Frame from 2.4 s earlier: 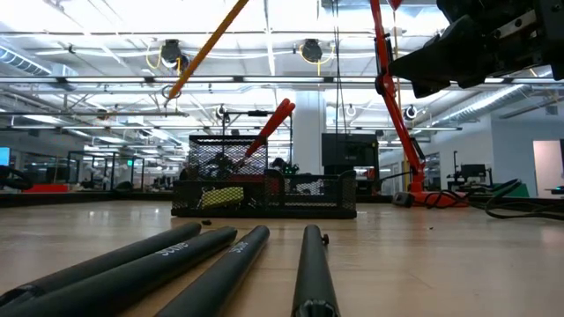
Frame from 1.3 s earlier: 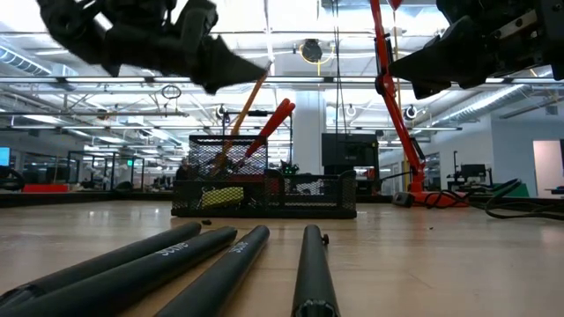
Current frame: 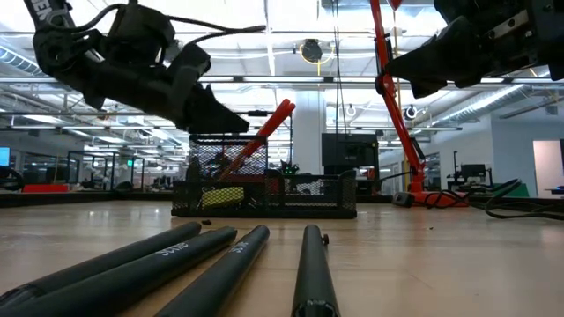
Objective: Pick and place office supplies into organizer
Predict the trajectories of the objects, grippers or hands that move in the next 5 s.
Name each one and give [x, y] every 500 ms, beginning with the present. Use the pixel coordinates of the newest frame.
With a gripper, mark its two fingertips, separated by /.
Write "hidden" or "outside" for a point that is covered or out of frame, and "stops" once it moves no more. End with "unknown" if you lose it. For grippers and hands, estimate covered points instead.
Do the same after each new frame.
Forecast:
robot's left gripper: [249, 123]/[250, 121] [217, 85]/[218, 83] outside outside outside outside outside outside outside outside outside

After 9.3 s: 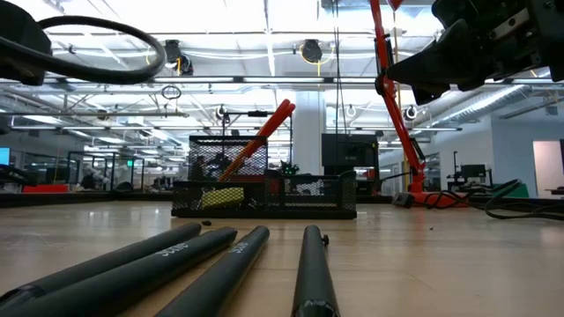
orange pencil: hidden hidden hidden [33, 186] [144, 86] [248, 48] [240, 98] [240, 136] [241, 157] stops
robot's left gripper: outside outside outside [21, 202]/[18, 203] [205, 55]/[205, 54] [277, 7]/[277, 6] [265, 55]/[266, 54] [268, 109]/[268, 109] [273, 129]/[273, 128] [265, 120]/[265, 119] [241, 84]/[244, 81]

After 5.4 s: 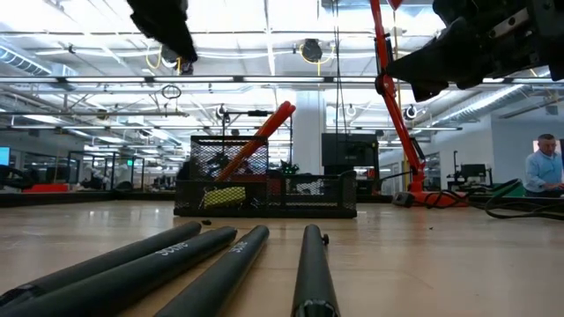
black pen: [104, 262] [104, 262] [103, 263] [117, 263] [165, 250] [200, 240] [205, 238] [210, 237] [165, 242] [107, 250] [62, 262]
black pen: [134, 276] [134, 276] [134, 276] [152, 277] [251, 276] [332, 275] [358, 275] [384, 276] [389, 276] stops
black pen: [221, 276] [221, 276] [221, 276] [221, 276] [298, 274] [365, 271] [389, 269] [414, 267] [419, 267] stops
black pen: [314, 273] [314, 273] [314, 273] [314, 273] [357, 271] [398, 269] [418, 266] [439, 262] stops
robot's left gripper: [200, 59]/[195, 43] [230, 147]/[211, 141] [201, 207]/[173, 215] [163, 235]/[128, 248] [127, 242]/[87, 263] [173, 229]/[147, 249] [219, 166]/[200, 167] [252, 217]/[248, 231] [154, 244]/[123, 270] [49, 273]/outside outside

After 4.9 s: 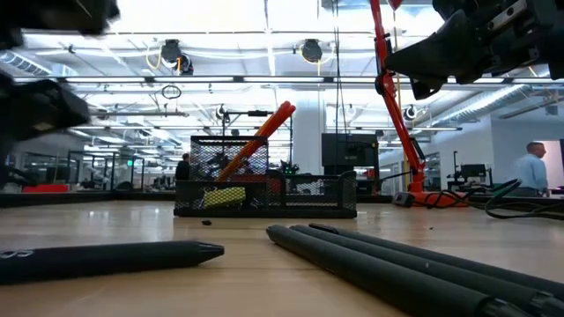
black pen: [62, 262] [62, 262] [64, 260] [69, 256] [70, 253] [78, 254] [107, 247] [100, 251] [94, 254] stops
robot's left gripper: outside [128, 71]/outside [146, 104]/outside [164, 267]/[98, 271] [179, 263]/[155, 276] [118, 264]/[93, 283] [8, 272]/outside [6, 249]/outside [79, 206]/[31, 195] [167, 190]/[171, 175] [208, 171]/[207, 136]

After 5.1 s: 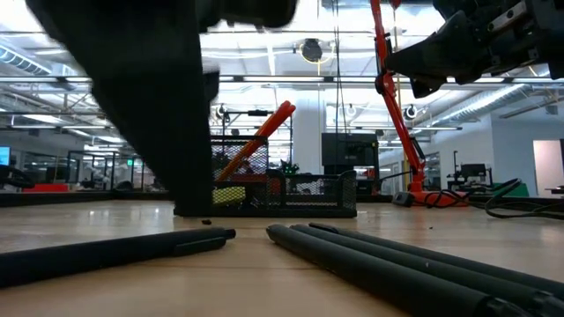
black pen: [93, 254] [89, 255] [51, 261] [11, 261] [2, 237] [2, 237] [2, 237] [1, 236] [0, 233] [2, 235] [4, 239]
robot's left gripper: [218, 191]/[217, 157] [174, 264]/[162, 267] [81, 274]/[36, 299] [13, 293]/outside outside [234, 27]/outside outside outside/[41, 189] outside outside outside
robot's right gripper: [384, 61]/[383, 62] [383, 58]/[383, 58] [384, 61]/[384, 61] [384, 61]/[384, 61] [384, 61]/[384, 61] [384, 61]/[384, 61] [385, 66]/[385, 66] [386, 70]/[386, 70] [387, 76]/[387, 76] [388, 76]/[387, 76] [392, 73]/[391, 73]

